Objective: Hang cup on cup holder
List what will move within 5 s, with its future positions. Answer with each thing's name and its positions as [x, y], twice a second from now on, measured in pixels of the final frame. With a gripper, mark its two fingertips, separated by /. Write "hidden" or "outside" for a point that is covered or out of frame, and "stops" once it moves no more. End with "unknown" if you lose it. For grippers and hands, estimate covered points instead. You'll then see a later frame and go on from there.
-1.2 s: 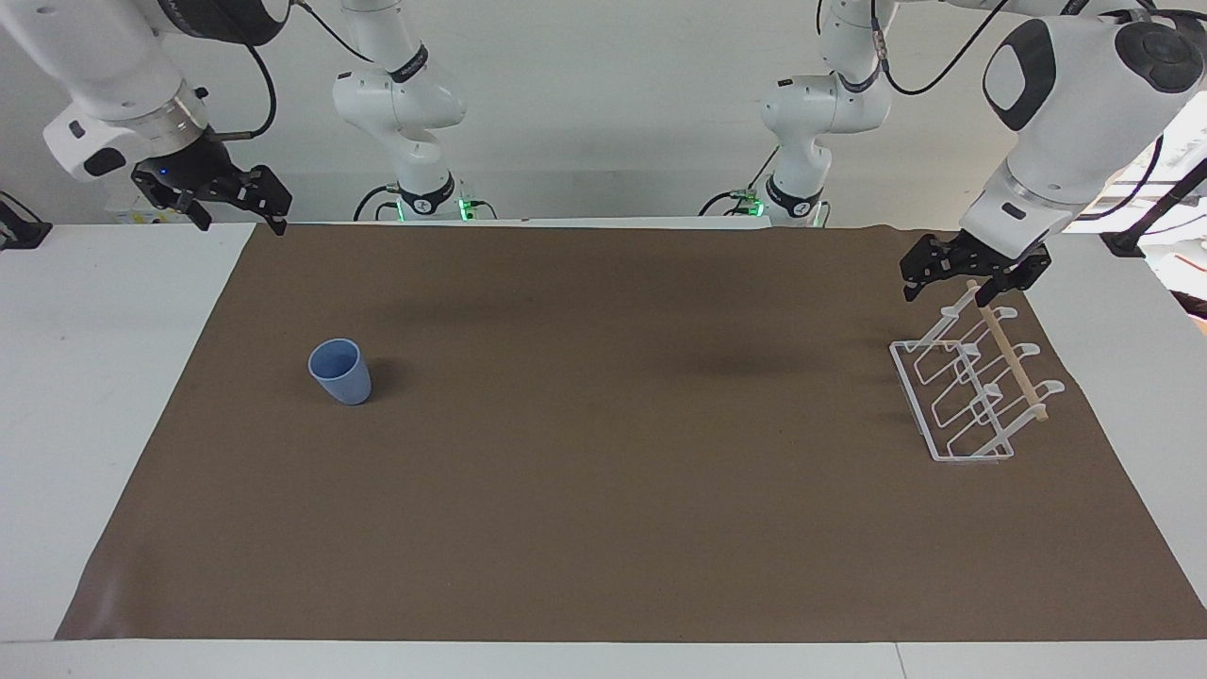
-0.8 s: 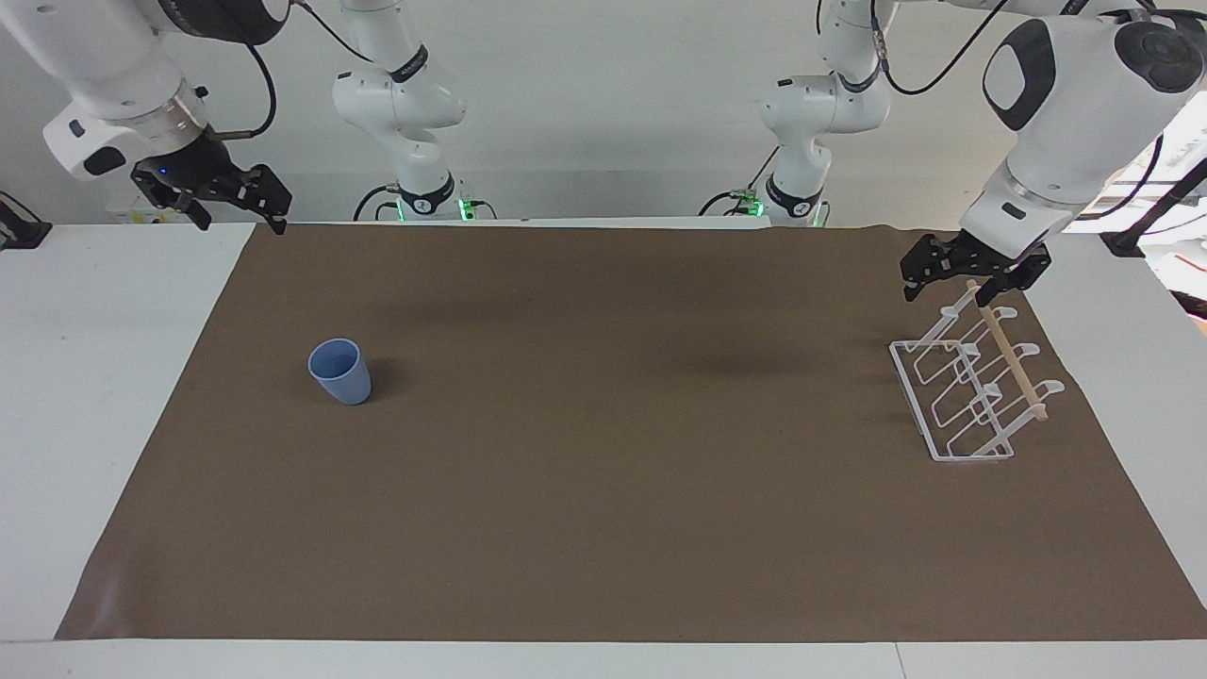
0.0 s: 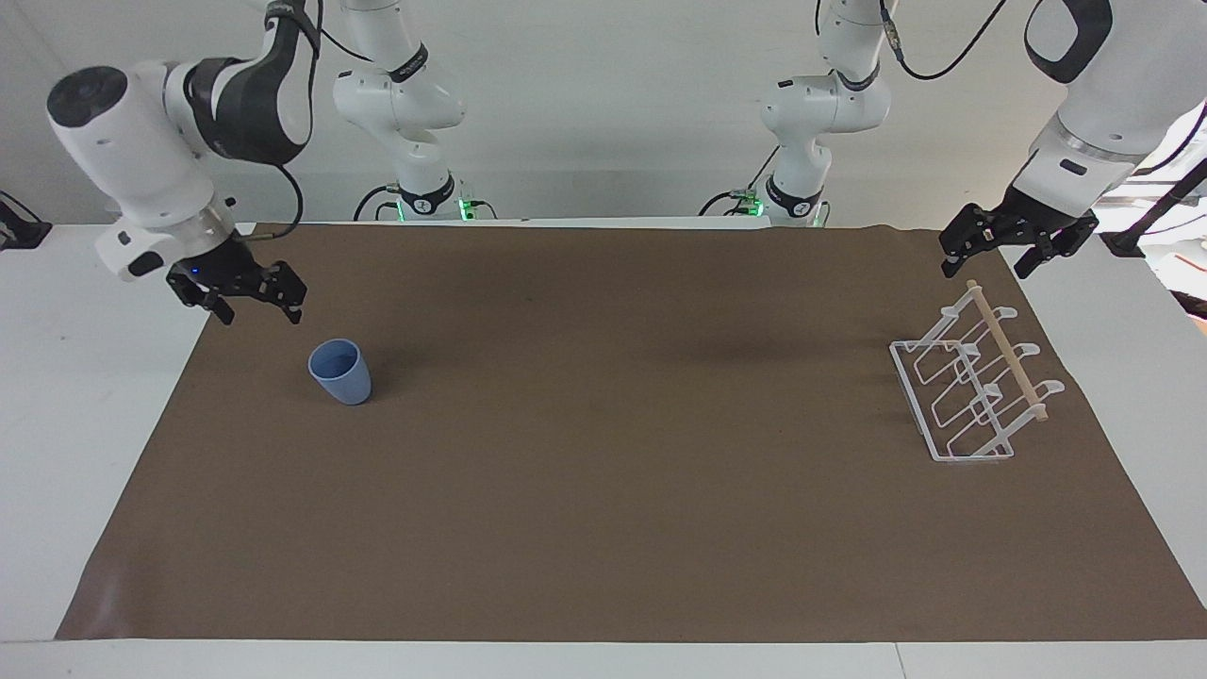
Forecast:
blue plastic cup: [339, 372] [339, 372] [341, 369] [371, 352] [482, 309] [647, 274] [719, 262] [734, 257] [741, 255] [742, 257] [766, 268]
robot's left gripper: [951, 271]/[1018, 271] [964, 267]/[1030, 265] [964, 267]/[1030, 265] [960, 267]/[1024, 263] [956, 274]/[1016, 265] [889, 291]/[914, 257] [807, 267]/[803, 220] [779, 278]/[769, 229] [768, 282]/[764, 233] [762, 288]/[760, 253] [788, 297]/[785, 263]
robot's right gripper: [232, 318]/[295, 317] [276, 366]/[329, 363] [306, 374]/[331, 370] [336, 367]/[338, 366] [462, 321]/[463, 319] [640, 287]/[641, 286] [697, 276]/[699, 275] [728, 261]/[730, 260] [726, 264]/[728, 262] [725, 266]/[726, 265] [715, 273]/[729, 264]

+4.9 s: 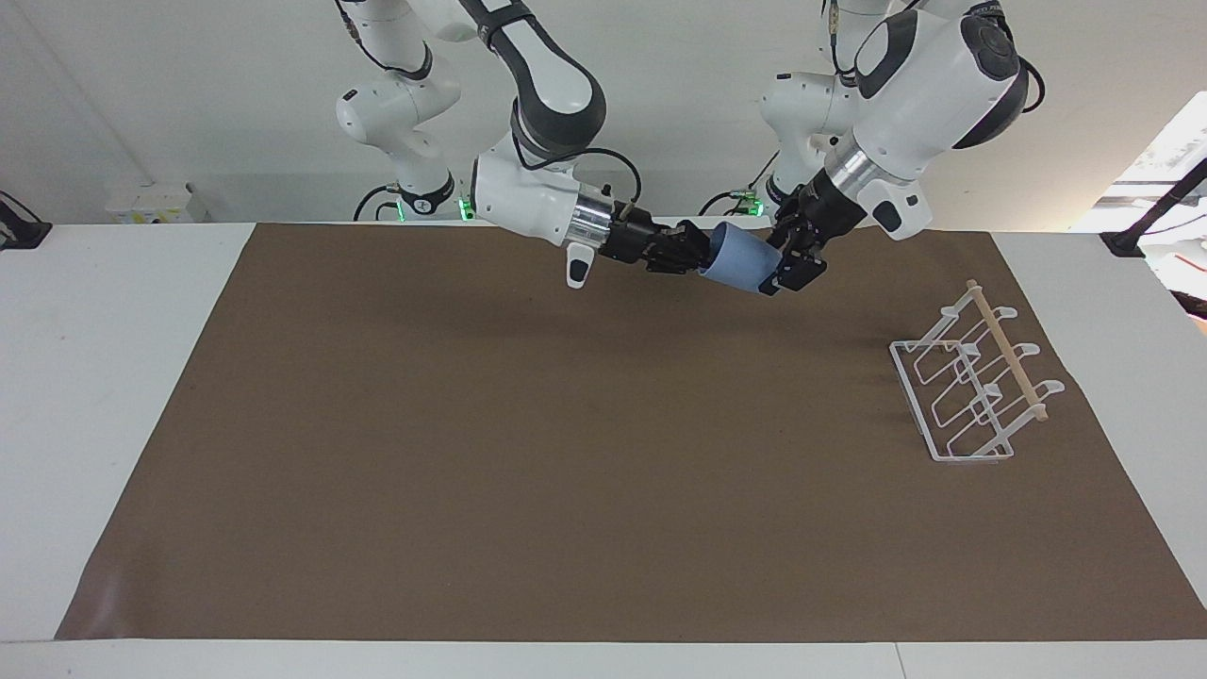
blue plastic cup: [743, 258] [844, 299] [980, 346] [1053, 351] [1022, 372] [998, 387] [977, 399] [971, 404] stops
robot's left gripper: [773, 293]/[771, 258] [866, 322]/[861, 286] [1016, 370]/[1021, 327] [1081, 370]/[1079, 323] [1034, 394]/[1029, 349] [1028, 401]/[1023, 357] [1014, 406]/[1002, 349] [1039, 395]/[1021, 337] [1011, 363]/[1019, 304] [981, 312]/[1016, 267] [948, 289]/[1006, 269]
robot's right gripper: [721, 271]/[729, 265] [668, 286]/[695, 263] [458, 344]/[497, 326] [320, 348]/[374, 336] [211, 249]/[285, 247] [210, 243]/[281, 243] [220, 230]/[291, 230] stops

